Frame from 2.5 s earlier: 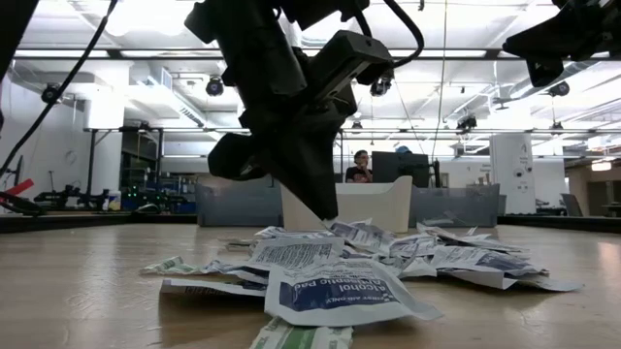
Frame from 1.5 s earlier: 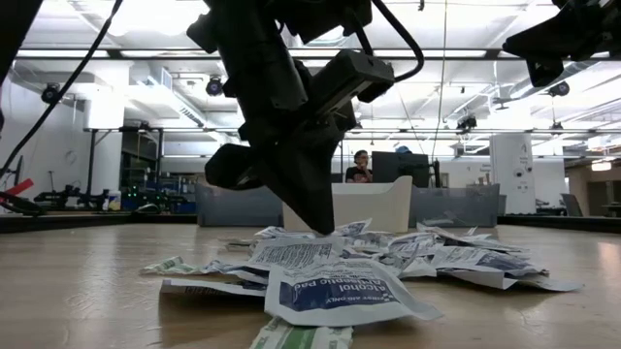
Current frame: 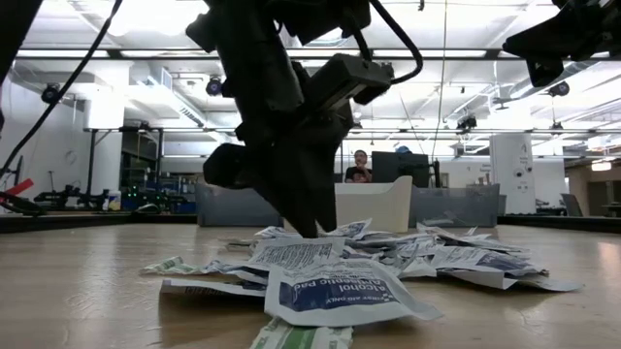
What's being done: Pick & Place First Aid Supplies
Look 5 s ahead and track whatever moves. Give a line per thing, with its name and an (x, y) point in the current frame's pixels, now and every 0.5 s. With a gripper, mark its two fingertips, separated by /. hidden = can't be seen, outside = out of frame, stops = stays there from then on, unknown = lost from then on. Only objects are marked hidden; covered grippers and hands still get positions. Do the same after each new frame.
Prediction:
white antiseptic wipe packet: (368, 248) (368, 248) (369, 248) (370, 250) (372, 255) (375, 212) (378, 157) (380, 102) hidden hidden hidden
robot's left gripper: (317, 232)/(332, 225) (372, 188)/(381, 179) (371, 209)/(376, 205) (369, 237)/(373, 235) (356, 270)/(359, 270) (370, 243)/(370, 243) (402, 118)/(402, 118) (382, 94)/(382, 94) (338, 140)/(338, 140) (335, 168)/(335, 168) (335, 192)/(335, 192)

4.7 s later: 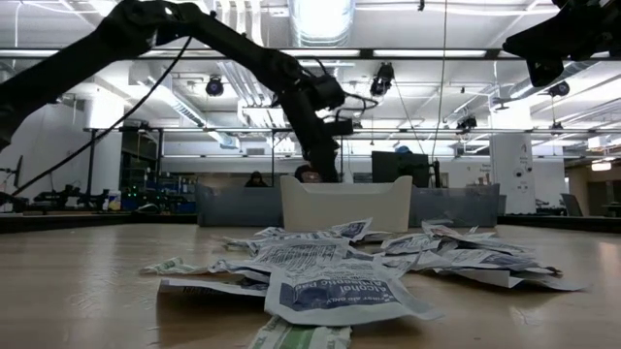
blue and white alcohol pad packet: (348, 231) (348, 231) (348, 231) (348, 231) (348, 231) (348, 231) (348, 231) (348, 231) (348, 235) (348, 237) (353, 192)
robot's left gripper: (336, 183)/(336, 183) (336, 191)/(336, 191) (312, 155)/(317, 156) (322, 99)/(328, 92) (360, 123)/(359, 122) (361, 155)/(356, 154) (367, 177)/(362, 178) (369, 218)/(363, 220) (364, 229)/(359, 231) (361, 230)/(361, 230) (361, 194)/(361, 194)

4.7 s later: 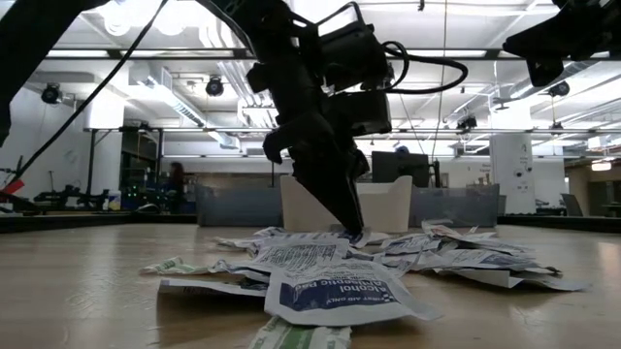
blue and white alcohol pad packet: (347, 238) (356, 161) (369, 95) (353, 128) (338, 161) hidden hidden hidden hidden hidden hidden
robot's left gripper: (359, 229)/(359, 229) (369, 144)/(369, 144) (373, 79)/(373, 79) (344, 117)/(344, 117) (334, 148)/(334, 148) (333, 176)/(333, 176) (325, 195)/(325, 195) (322, 198)/(328, 197) (332, 144)/(340, 140) (363, 39)/(370, 28) (360, 9)/outside

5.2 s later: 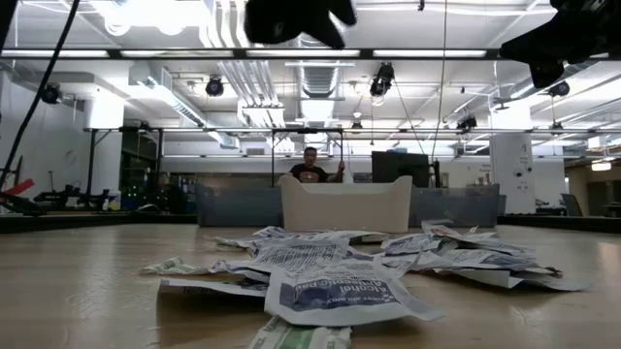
white packet with fine print: (300, 255) (300, 255) (300, 255) (300, 255) (294, 258) (289, 260) (296, 252) (318, 212) (361, 123) (385, 65) (345, 117)
flat white and blue packet: (217, 287) (217, 287) (217, 287) (217, 287) (217, 283) (213, 279) (209, 287) (206, 292) stops
robot's left gripper: (341, 39)/(351, 19) (292, 122)/(290, 106) (314, 141)/(305, 128) (309, 196)/(293, 185) (310, 242)/(295, 239) (304, 260)/(296, 259) (302, 256)/(302, 256) (327, 143)/(327, 143) (434, 13)/(434, 13) (372, 58)/(372, 58) (337, 111)/(337, 111)

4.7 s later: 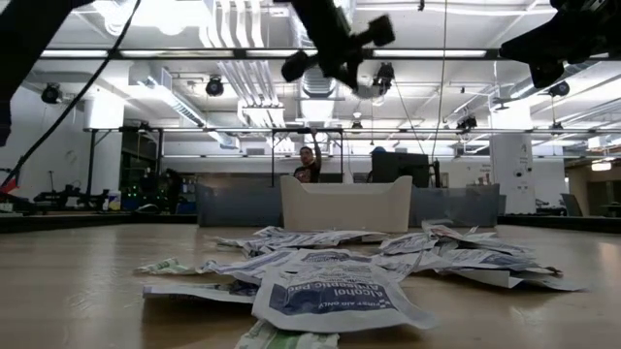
white packet with fine print: (366, 91) (332, 135) (343, 153) (343, 162) hidden hidden hidden hidden hidden hidden hidden
robot's left gripper: (354, 82)/(354, 82) (333, 125)/(333, 125) (339, 143)/(339, 143) (337, 153)/(337, 153) (327, 188)/(327, 188) (329, 185)/(331, 184) (347, 143)/(357, 137) (396, 74)/(406, 61) (386, 45)/(402, 17) (367, 39)/(394, 11) (311, 182)/(344, 167)

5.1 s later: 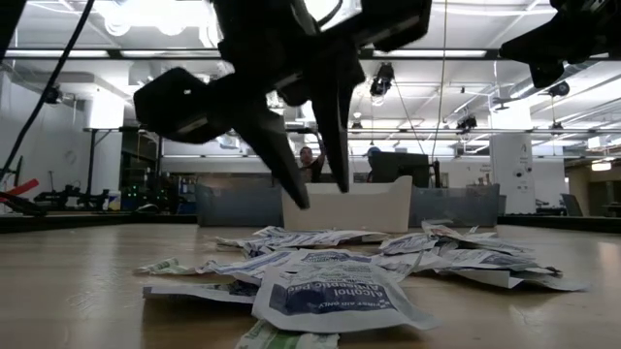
blue and white alcohol pad packet: (333, 299) (333, 299) (357, 294) (351, 288) (320, 281) (319, 282) (317, 282) (316, 282) (316, 282) (312, 281) (272, 277)
blue and white alcohol pad packet: (330, 260) (330, 260) (339, 257) (332, 251) (312, 251) (311, 255) (311, 258) (310, 259) (310, 259) (310, 260) (286, 260)
robot's left gripper: (309, 197)/(343, 184) (292, 245)/(328, 235) (286, 270)/(318, 263) (311, 260)/(312, 260) (278, 226)/(278, 226) (309, 211)/(310, 211) (341, 204)/(342, 204) (351, 201)/(352, 201) (345, 204)/(358, 199) (318, 247)/(363, 232) (279, 261)/(318, 254)

